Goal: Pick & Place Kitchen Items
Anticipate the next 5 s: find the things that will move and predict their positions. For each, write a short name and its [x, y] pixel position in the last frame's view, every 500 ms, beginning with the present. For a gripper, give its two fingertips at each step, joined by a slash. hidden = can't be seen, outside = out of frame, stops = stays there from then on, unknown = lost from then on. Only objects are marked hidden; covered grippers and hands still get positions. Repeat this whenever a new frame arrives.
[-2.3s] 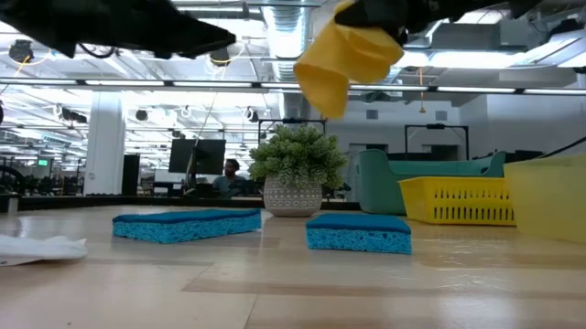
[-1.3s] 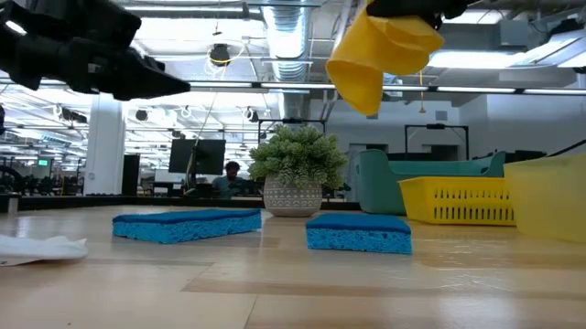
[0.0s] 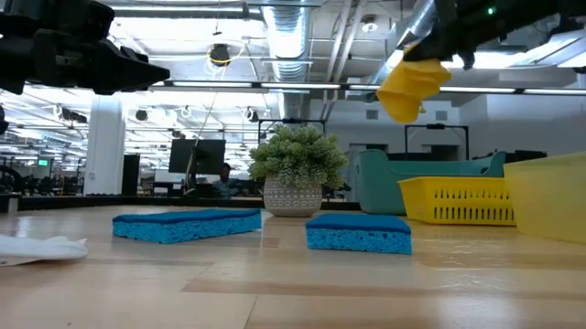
yellow cloth: [412, 85] [426, 125] [429, 147] [428, 147] [428, 154] [430, 159] [435, 162] [441, 165] [443, 166] [442, 167] [428, 167]
robot's right gripper: [404, 58]/[404, 58] [416, 100]/[416, 100] [420, 125]/[420, 125] [418, 123]/[419, 123] [417, 123]/[420, 125] [411, 120]/[426, 127] [407, 119]/[419, 129] [419, 129]/[433, 145] [434, 141]/[453, 152] [443, 155]/[458, 163] [432, 150]/[432, 150]

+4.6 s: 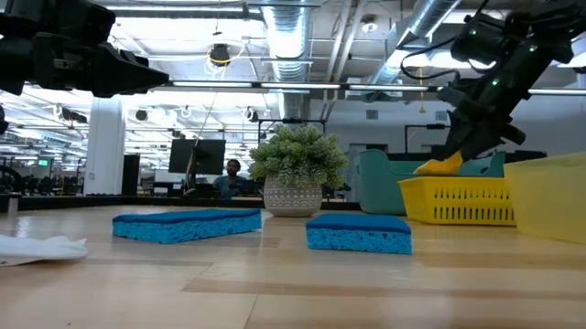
yellow cloth: [442, 167] [424, 166] [436, 167] [442, 171] [444, 176] hidden hidden hidden hidden hidden hidden
robot's left gripper: [169, 78]/[168, 77] [169, 78]/[168, 78] [169, 78]/[168, 78] [169, 78]/[168, 77] [169, 78]/[168, 77] [170, 86]/[170, 86] [173, 77]/[172, 77] [175, 70]/[172, 69] [163, 125]/[139, 116] [170, 147]/[141, 143] [157, 193]/[114, 198]
robot's right gripper: [443, 158]/[455, 164] [427, 146]/[428, 146] [434, 144]/[434, 144] [447, 152]/[447, 152] [444, 164]/[444, 164] [440, 140]/[455, 139] [438, 81]/[448, 93] [443, 58]/[450, 75] stops

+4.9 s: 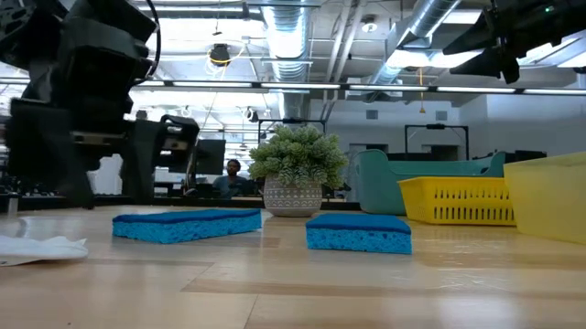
blue sponge: [187, 225] [193, 226] [212, 223] [211, 180] [206, 127] [227, 95] [286, 93] [358, 81] [373, 64] stops
robot's left gripper: [150, 193]/[102, 195] [162, 231]/[122, 241] [165, 228]/[151, 233] [172, 220]/[170, 221] [142, 121]/[141, 121] [185, 101]/[184, 101] [253, 96]/[253, 96] [325, 88]/[325, 89] [340, 69]/[340, 70] stops
robot's right gripper: [442, 55]/[449, 73] [442, 55]/[449, 73] [443, 56]/[449, 73] [442, 49]/[446, 68] [455, 9]/[443, 33] outside/[436, 19] outside/[410, 34] [407, 29]/[408, 59] [395, 30]/[395, 61] [382, 29]/[382, 61] [380, 41]/[380, 51]

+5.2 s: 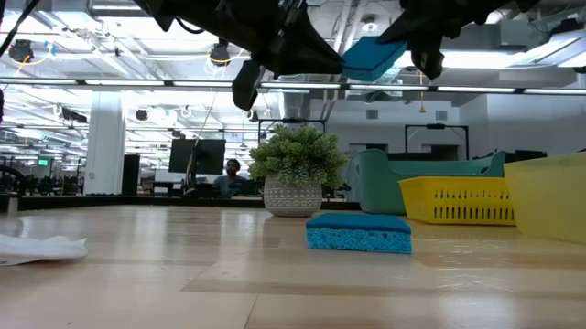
blue sponge: [373, 59] [374, 79] [399, 99] [432, 117] [450, 137] [465, 161] [473, 172] stops
robot's left gripper: [341, 67]/[340, 69] [315, 53]/[313, 61] [265, 20]/[265, 22] outside outside [228, 8]/[230, 8] stops
robot's right gripper: [379, 44]/[379, 46] [384, 60]/[384, 61] [410, 73]/[410, 73] [450, 115]/[450, 115] [468, 124]/[468, 124] [479, 149]/[479, 149] [482, 162]/[482, 162] [482, 165]/[484, 168] [478, 160]/[488, 173] [471, 149]/[492, 177] [471, 134]/[495, 160]

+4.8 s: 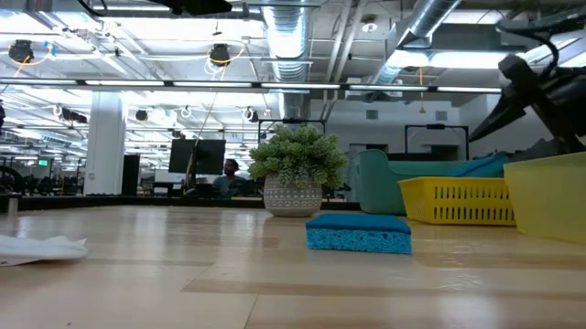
robot's left gripper: [228, 9]/[230, 10] [232, 6]/[234, 6] [232, 6]/[234, 7] [232, 6]/[234, 7] [232, 9]/[234, 10] [232, 12]/[234, 12] [249, 7]/[250, 7] outside [224, 75]/[203, 75] [37, 41]/outside [16, 71]/outside
robot's right gripper: [469, 142]/[490, 171] [472, 128]/[496, 153] [466, 107]/[485, 134] [458, 55]/[472, 76] outside/[471, 16] outside/[473, 13] outside/[478, 12] outside/[480, 12] outside/[479, 13] outside/[477, 15] outside/[475, 16]

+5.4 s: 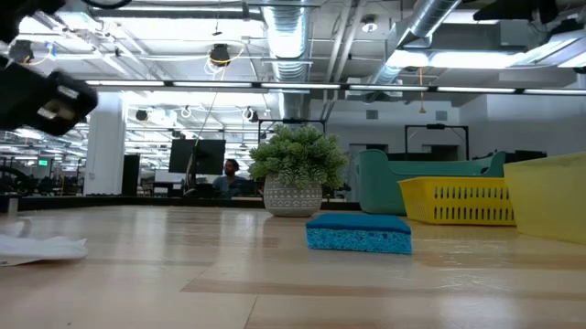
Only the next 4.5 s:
white paper towel: [33, 249] [29, 254] [28, 256] [40, 180] [82, 104] [181, 48] [258, 11] [304, 3] [318, 14] [325, 30]
robot's left gripper: outside outside outside outside [86, 47]/[86, 46] outside outside outside outside outside
robot's right gripper: outside/[475, 16] outside/[474, 16] outside/[474, 16] outside/[474, 16] outside/[474, 16] outside/[474, 16] [462, 1]/[473, 16] outside/[450, 4] outside outside

